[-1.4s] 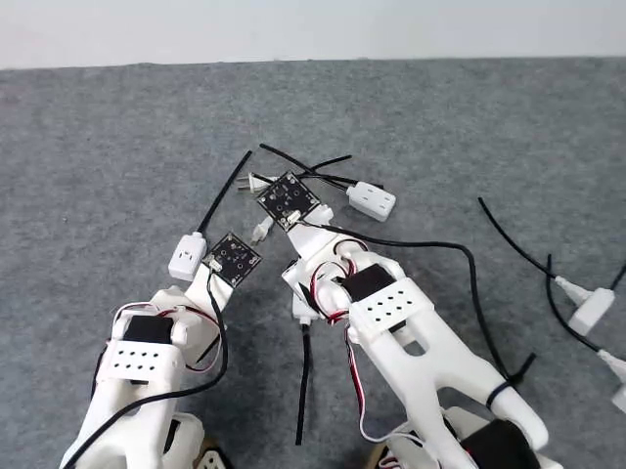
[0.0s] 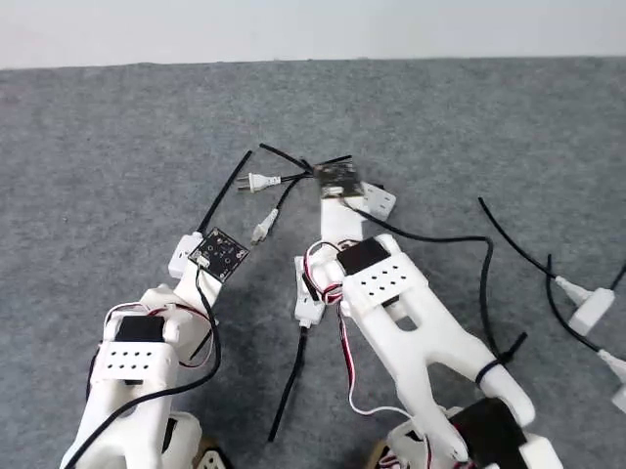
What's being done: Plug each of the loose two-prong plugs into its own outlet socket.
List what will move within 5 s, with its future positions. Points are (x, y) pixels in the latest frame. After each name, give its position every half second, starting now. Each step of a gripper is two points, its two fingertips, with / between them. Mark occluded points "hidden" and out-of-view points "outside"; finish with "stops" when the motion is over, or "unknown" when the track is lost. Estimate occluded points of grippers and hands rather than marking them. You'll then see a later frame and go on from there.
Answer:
white outlet socket with black cord: (310, 302) (359, 294) (407, 286) (456, 278) hidden hidden (569, 357) stops
white two-prong plug with black cord: (315, 264) (366, 259) (417, 253) (468, 248) hidden hidden (592, 338) stops
white outlet socket with black cord: (366, 197) (366, 197) (366, 197) (366, 197) (366, 197) (366, 197) (366, 197) (366, 197) (361, 186) (350, 198) (341, 189)
white two-prong plug with black cord: (270, 181) (270, 181) (270, 181) (270, 181) (270, 181) (270, 181) (270, 181) (270, 181) (270, 178) (270, 179) (272, 168)
left gripper: (186, 318)/(202, 327) (183, 318)/(199, 327) (179, 318)/(196, 327) (176, 319)/(194, 327) (179, 318)/(196, 327) (174, 318)/(207, 327) (164, 312)/(203, 318) (155, 310)/(192, 309) stops
right gripper: (328, 288)/(297, 286) (376, 282)/(346, 278) (425, 277)/(395, 269) (473, 271)/(444, 261) (566, 324)/(540, 307) (594, 334)/(564, 314) (487, 243)/(458, 250) (401, 199)/(380, 216) (376, 178)/(357, 200) (363, 190)/(341, 209) (354, 183)/(330, 199)

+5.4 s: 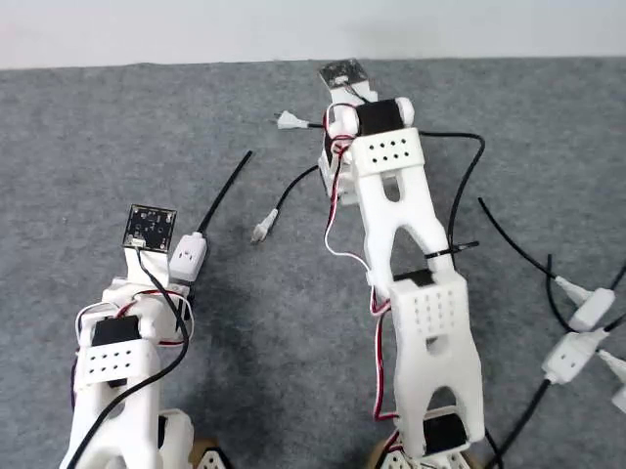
white outlet socket with black cord: (345, 190) (311, 283) (307, 328) (307, 326) (310, 326) (326, 321) (335, 317) (335, 317) (335, 317) (321, 320) (307, 312)
left gripper: (154, 310)/(191, 308) (154, 310)/(191, 308) (154, 310)/(191, 308) (154, 310)/(191, 308) (154, 310)/(191, 308) (154, 310)/(191, 308) (209, 314)/(260, 311) (290, 332)/(369, 327) (314, 320)/(356, 321) (304, 319)/(335, 325) (277, 311)/(318, 311)
right gripper: (359, 184)/(330, 192) (323, 278)/(294, 290) (320, 323)/(291, 337) (303, 315)/(277, 331) (310, 315)/(284, 331) (335, 311)/(308, 324) (379, 308)/(353, 317) (416, 305)/(391, 313) (416, 305)/(391, 313) (416, 305)/(391, 313) (421, 294)/(397, 300)

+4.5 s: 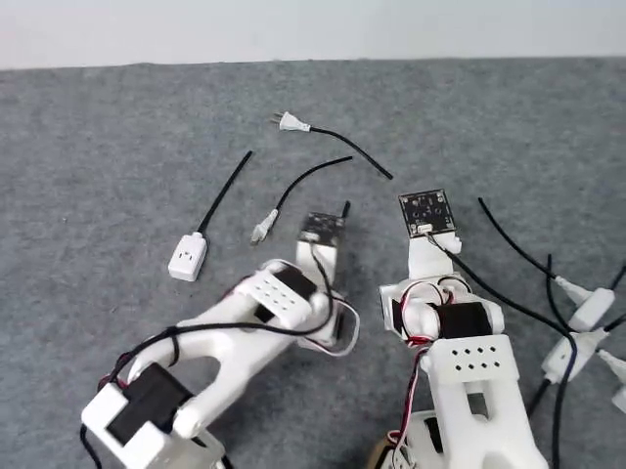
white outlet socket with black cord: (321, 320) (307, 312) (293, 305) (282, 299) stops
white two-prong plug with black cord: (302, 126) (302, 126) (302, 126) (302, 126) (302, 126) (306, 117) (311, 129) (328, 152) (382, 176) (401, 318) (400, 312)
left gripper: (304, 319)/(335, 325) (277, 311)/(318, 311) (250, 304)/(301, 297) (216, 297)/(273, 282) (149, 292)/(200, 262) (138, 292)/(189, 261) (139, 291)/(190, 260) stops
right gripper: (416, 305)/(391, 313) (421, 294)/(397, 300) (426, 283)/(402, 288) (425, 261)/(403, 266) (400, 192)/(384, 203) (388, 167)/(378, 176) (386, 177)/(378, 185) (406, 163)/(399, 171) (427, 157)/(421, 165) (409, 242)/(402, 249) (406, 225)/(399, 232)

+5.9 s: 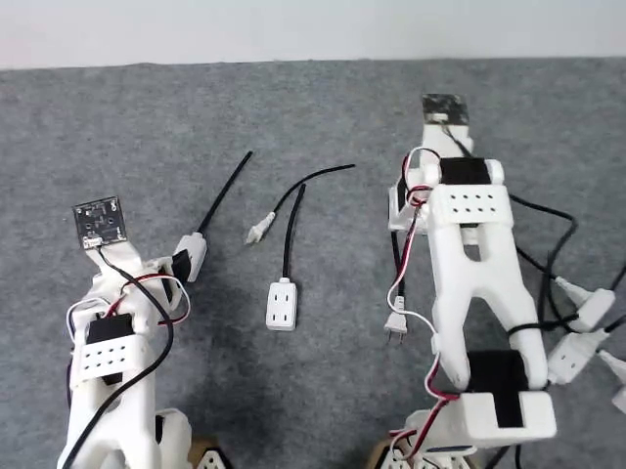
white two-prong plug with black cord: (398, 308) (396, 307) (394, 307) (391, 307) (352, 286) (313, 266) (280, 280) (277, 287) (281, 282) (286, 278) (287, 278)
left gripper: (139, 291)/(190, 256) (139, 291)/(190, 257) (140, 291)/(190, 257) (140, 291)/(190, 258) (154, 293)/(194, 279) (167, 295)/(199, 300) (187, 302)/(209, 316) (189, 317)/(205, 332) (167, 314)/(189, 319) (155, 308)/(181, 307) (155, 308)/(181, 307)
right gripper: (404, 221)/(394, 222) (403, 249)/(390, 251) (401, 278)/(386, 280) (400, 307)/(382, 309) (364, 292)/(346, 299) (329, 277)/(310, 289) (296, 288)/(278, 301) (292, 294)/(275, 306) (294, 291)/(274, 301) (297, 285)/(276, 294) (297, 285)/(277, 294)

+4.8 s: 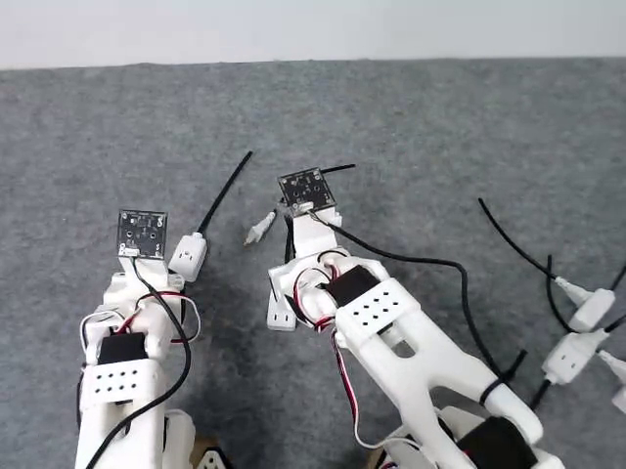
white outlet socket with black cord: (282, 299) (283, 303) (285, 308) (286, 310) (289, 307) (369, 290) (523, 266) (541, 274) hidden hidden hidden
white two-prong plug with black cord: (289, 278) (284, 278) (279, 278) (274, 276) (271, 268) (273, 260) hidden hidden hidden (469, 259) (469, 259)
left gripper: (155, 308)/(181, 307) (155, 308)/(181, 307) (155, 308)/(181, 307) (144, 305)/(170, 299) (127, 300)/(152, 286) (127, 299)/(152, 285) (130, 298)/(159, 280) (140, 295)/(188, 272) (164, 267)/(212, 261) (173, 254)/(222, 260) (165, 260)/(207, 265)
right gripper: (299, 282)/(279, 291) (295, 289)/(274, 298) (290, 295)/(269, 305) (281, 304)/(259, 312) (282, 306)/(258, 314) (369, 283)/(341, 286) (517, 270)/(487, 262) (551, 293)/(524, 278) (499, 283)/(469, 275) (460, 293)/(435, 289) (460, 293)/(435, 289)

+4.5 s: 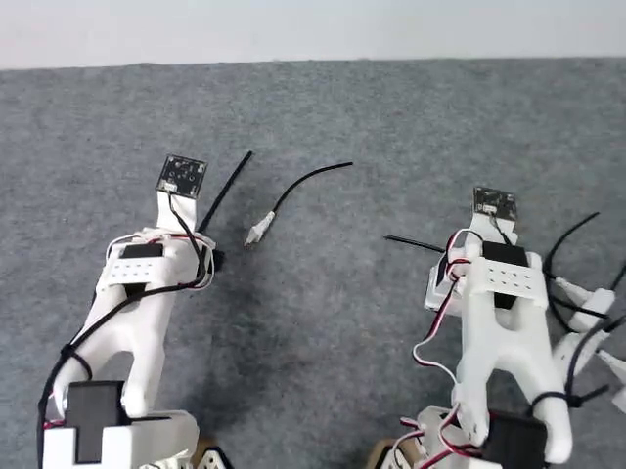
white outlet socket with black cord: (190, 251) (181, 259) (173, 268) (159, 260) (159, 260) (159, 256) (157, 254) (150, 251) (163, 247) (219, 242) (233, 254)
left gripper: (173, 254)/(222, 260) (165, 260)/(207, 265) (158, 266)/(192, 271) (144, 263)/(173, 271) (148, 260)/(174, 278) (145, 253)/(170, 274) (142, 248)/(166, 270) (134, 247)/(159, 268) (147, 245)/(176, 261) (204, 242)/(237, 247) (218, 257)/(252, 255)

